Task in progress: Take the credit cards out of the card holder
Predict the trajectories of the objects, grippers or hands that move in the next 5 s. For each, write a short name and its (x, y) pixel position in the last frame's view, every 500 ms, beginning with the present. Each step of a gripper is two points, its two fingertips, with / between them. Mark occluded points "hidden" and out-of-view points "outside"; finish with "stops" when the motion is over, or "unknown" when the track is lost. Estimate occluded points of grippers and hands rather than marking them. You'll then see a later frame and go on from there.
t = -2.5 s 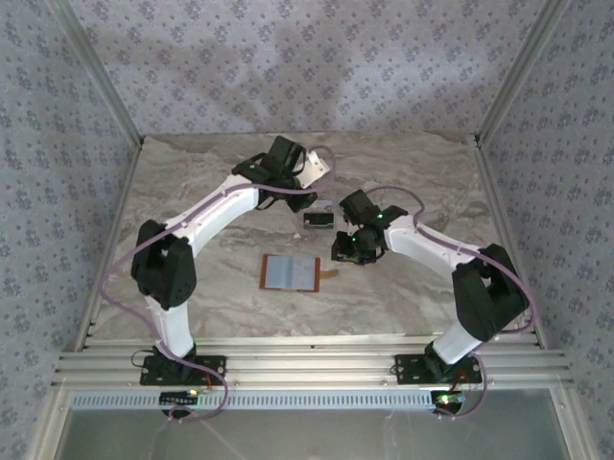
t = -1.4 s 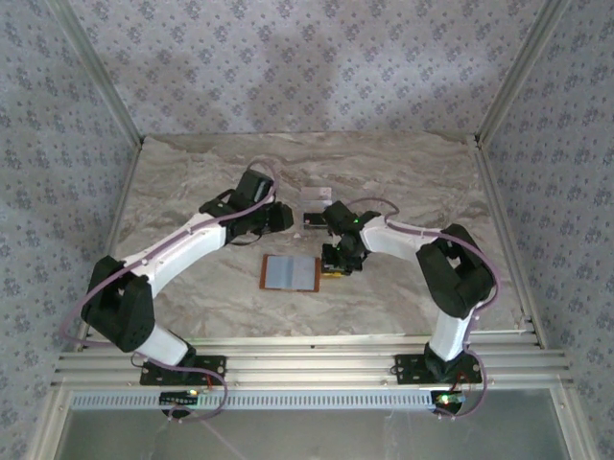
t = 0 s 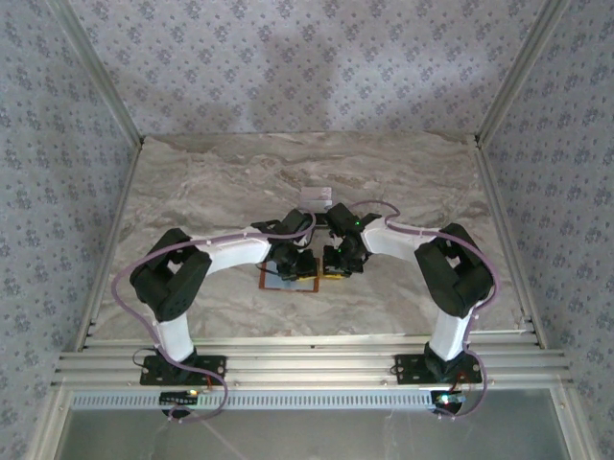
robot's left gripper: (309, 277)/(313, 276) (300, 276)/(307, 275) (291, 272)/(300, 273) (275, 270)/(286, 272) (262, 271)/(272, 272) (266, 268)/(275, 269) (291, 269)/(292, 269) (286, 273)/(286, 273) (286, 271)/(288, 270) (291, 270)/(294, 269) (289, 271)/(293, 270)
robot's right gripper: (328, 275)/(333, 275) (328, 275)/(333, 275) (328, 275)/(333, 275) (328, 276)/(333, 276) (329, 275)/(334, 276) (330, 271)/(335, 271) (325, 266)/(330, 267) (315, 272)/(323, 274) stops

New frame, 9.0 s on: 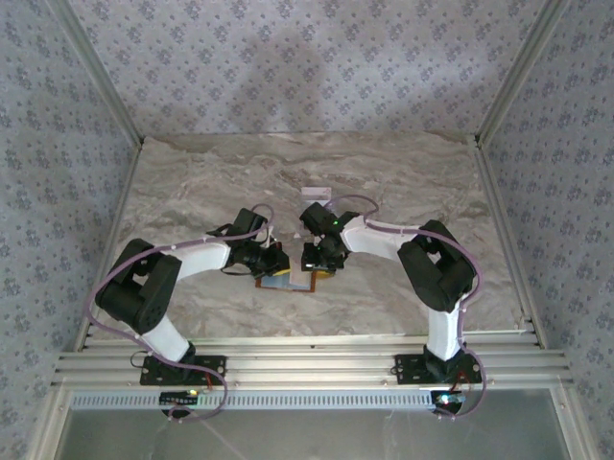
pale pink credit card: (298, 269) (298, 269) (298, 268) (297, 268) (286, 265) (275, 249) (284, 232) (305, 208) (314, 193) stops
robot's left gripper: (290, 269)/(290, 269) (286, 268)/(286, 267) (287, 268)/(290, 267) (289, 268)/(289, 268) (278, 264)/(278, 264) (268, 246)/(268, 246) (278, 232)/(278, 232) (302, 209)/(302, 209) (317, 187)/(317, 187) (315, 194)/(315, 194) (316, 181)/(316, 190)
robot's right gripper: (308, 270)/(318, 271) (309, 270)/(319, 271) (309, 271)/(319, 271) (309, 271)/(319, 271) (309, 271)/(319, 271) (317, 261)/(327, 262) (345, 249)/(355, 251) (368, 246)/(378, 249) (373, 251)/(383, 254) stops

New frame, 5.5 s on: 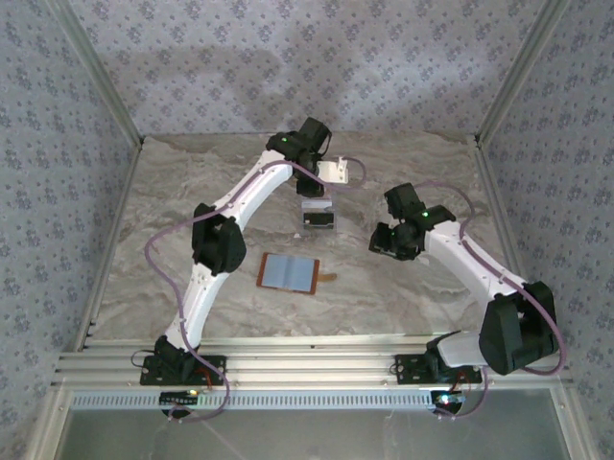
robot's left gripper: (318, 179)/(319, 192) (318, 179)/(318, 204) (318, 177)/(318, 204) (317, 184)/(317, 209) (317, 172)/(318, 198) (321, 177)/(321, 203) (317, 177)/(317, 203) (315, 176)/(315, 202) (315, 171)/(316, 197) (311, 164)/(315, 190) (293, 152)/(305, 175)
robot's right gripper: (375, 248)/(385, 252) (375, 248)/(385, 251) (375, 248)/(385, 251) (375, 248)/(385, 251) (375, 247)/(385, 250) (375, 247)/(385, 250) (375, 246)/(385, 250) (375, 246)/(385, 249) (375, 246)/(385, 249) (375, 246)/(385, 249) (383, 232)/(407, 238)

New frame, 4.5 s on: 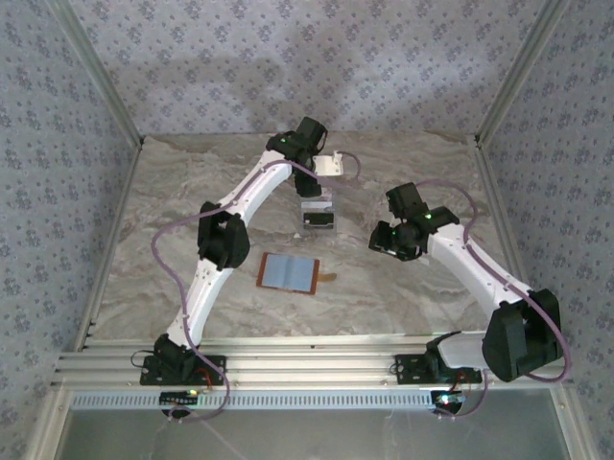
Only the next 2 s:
robot's left gripper: (311, 164)/(315, 190) (294, 152)/(306, 175) (198, 191)/(230, 200) (170, 226)/(203, 223) (176, 220)/(208, 217)
robot's right gripper: (375, 246)/(385, 249) (383, 232)/(407, 239) (406, 217)/(440, 221) stops

